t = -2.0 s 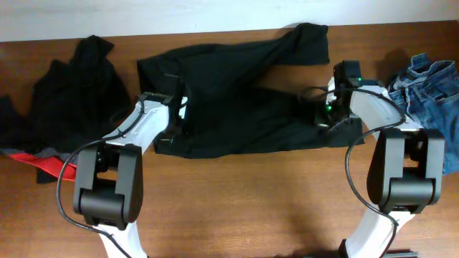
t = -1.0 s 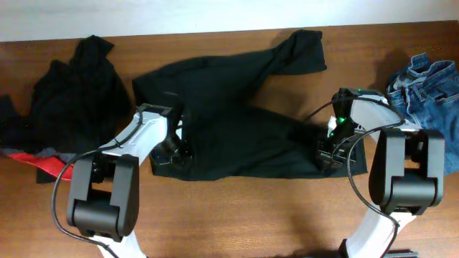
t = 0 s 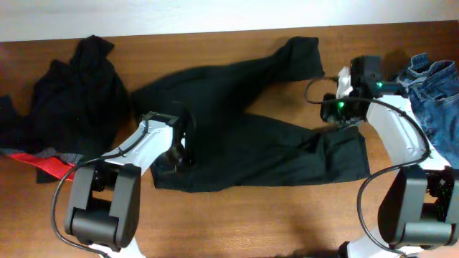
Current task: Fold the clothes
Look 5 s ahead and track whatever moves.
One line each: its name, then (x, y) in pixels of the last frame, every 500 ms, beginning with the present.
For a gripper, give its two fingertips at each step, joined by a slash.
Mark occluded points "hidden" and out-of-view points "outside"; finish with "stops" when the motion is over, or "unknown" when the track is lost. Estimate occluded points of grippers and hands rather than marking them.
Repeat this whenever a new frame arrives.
robot's left gripper: (183, 176)/(183, 176) (165, 128)/(190, 124) (162, 94)/(190, 92) (157, 94)/(186, 92) (156, 97)/(186, 94) (153, 98)/(183, 96) stops
robot's right gripper: (322, 115)/(328, 116) (322, 63)/(336, 66) (304, 44)/(328, 45) (275, 45)/(294, 46) (281, 41)/(295, 48) (284, 44)/(284, 44) (289, 40)/(290, 40) (299, 78)/(300, 78) (298, 50)/(325, 57) (284, 31)/(309, 32) (289, 51)/(300, 51)

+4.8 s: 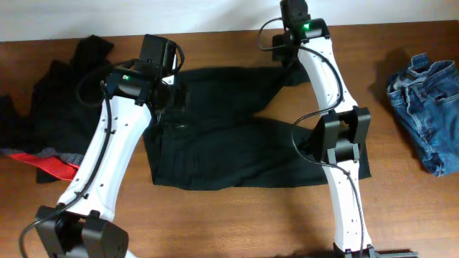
black trousers: (235, 128) (238, 127) (241, 126) (245, 125) (249, 125) (250, 125) stops
robot's right gripper: (280, 51)/(301, 51) (297, 43)/(301, 44) (320, 26)/(320, 27) (320, 58)/(332, 69) (355, 89)/(364, 94) (359, 56)/(386, 68) (344, 33)/(371, 39) (340, 56)/(345, 57) (345, 44)/(345, 44) (362, 80)/(365, 81) (349, 65)/(366, 72)

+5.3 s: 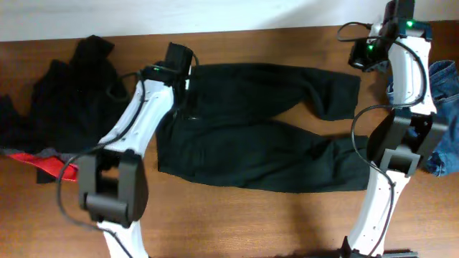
black trousers: (252, 127) (252, 127) (252, 126) (252, 124) (250, 120) (219, 118) stops
robot's left gripper: (182, 107)/(183, 107) (192, 93)/(192, 93) (183, 92)/(183, 92) (182, 90)/(182, 90) (176, 89)/(176, 89) (138, 90)/(154, 89) (123, 88)/(154, 88) (99, 71)/(140, 68) (88, 94)/(135, 90) (70, 142)/(123, 136) (117, 170)/(151, 153)
robot's right gripper: (351, 63)/(352, 63) (331, 72)/(331, 72) (332, 81)/(332, 81) (336, 72)/(336, 72) (341, 60)/(343, 60) (326, 42)/(355, 47) (329, 43)/(359, 50) (328, 31)/(358, 39) (301, 50)/(344, 43) (315, 145)/(359, 148) (304, 165)/(341, 175)

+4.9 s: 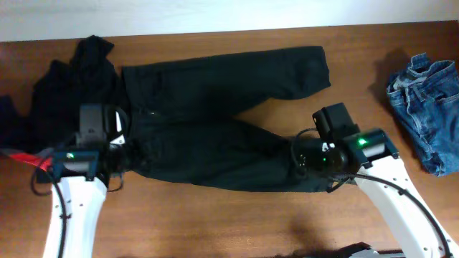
robot's left gripper: (112, 163)/(148, 149) (126, 172)/(159, 161) (138, 182)/(166, 161) (126, 182)/(145, 152) (160, 145)/(184, 164) (185, 162)/(202, 173) (141, 202)/(164, 181) (136, 187)/(143, 162) (141, 167)/(146, 147) (153, 163)/(154, 160) (153, 161)/(153, 160)
robot's right gripper: (303, 167)/(341, 172) (306, 167)/(340, 182) (306, 173)/(334, 196) (311, 151)/(338, 173) (284, 160)/(313, 145) (255, 187)/(276, 181) (313, 178)/(339, 202) (316, 168)/(338, 193) (316, 167)/(338, 193) (323, 178)/(328, 182) (325, 179)/(325, 180)

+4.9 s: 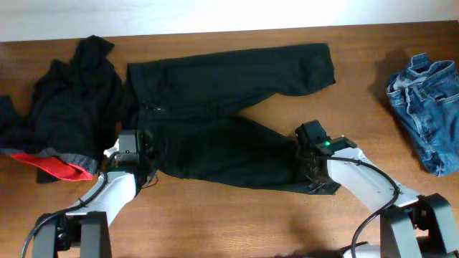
black trousers: (222, 115) (222, 120) (217, 138) (212, 129) (226, 110) (229, 101) (226, 100) (223, 99) (216, 98) (213, 97) (212, 97)
robot's left gripper: (153, 161)/(153, 161) (143, 160)/(143, 159) (132, 175)/(132, 175) (122, 168)/(123, 167) (131, 136)/(132, 136) (131, 109)/(131, 109) (136, 108)/(136, 107) (140, 104)/(140, 104) (128, 100)/(131, 97) (108, 93)/(134, 71) (127, 85)/(150, 76)
robot's right gripper: (325, 180)/(325, 180) (329, 175)/(329, 175) (340, 191)/(340, 191) (330, 144)/(330, 144) (335, 100)/(336, 100) (331, 69)/(331, 69) (325, 61)/(325, 61) (319, 54)/(319, 54) (305, 46)/(308, 48) (296, 41)/(324, 51) (299, 32)/(331, 34)

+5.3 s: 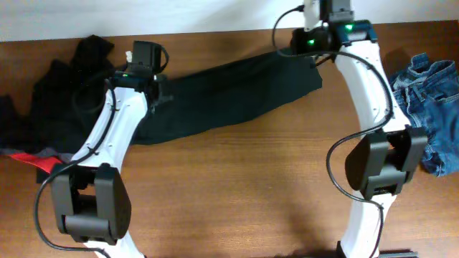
black trousers: (212, 97) (211, 97) (208, 98) (210, 98) (219, 99) (235, 102) (255, 107) (265, 108) stops
robot's left gripper: (152, 95)/(152, 95) (164, 97)/(164, 97) (169, 87)/(169, 87) (169, 88)/(169, 88) (171, 88)/(178, 87) (164, 84)/(194, 79) (165, 87)/(195, 83) (151, 71)/(184, 64) (186, 109)/(213, 108) (182, 114)/(209, 113) (179, 113)/(206, 112)
robot's right gripper: (290, 44)/(299, 43) (267, 60)/(270, 59) (259, 68)/(262, 67) (269, 79)/(271, 79) (291, 76)/(293, 76) (309, 93)/(310, 93) (322, 99)/(322, 99) (339, 66)/(365, 78) (369, 76)/(399, 90) (369, 82)/(397, 95) (348, 91)/(374, 103)

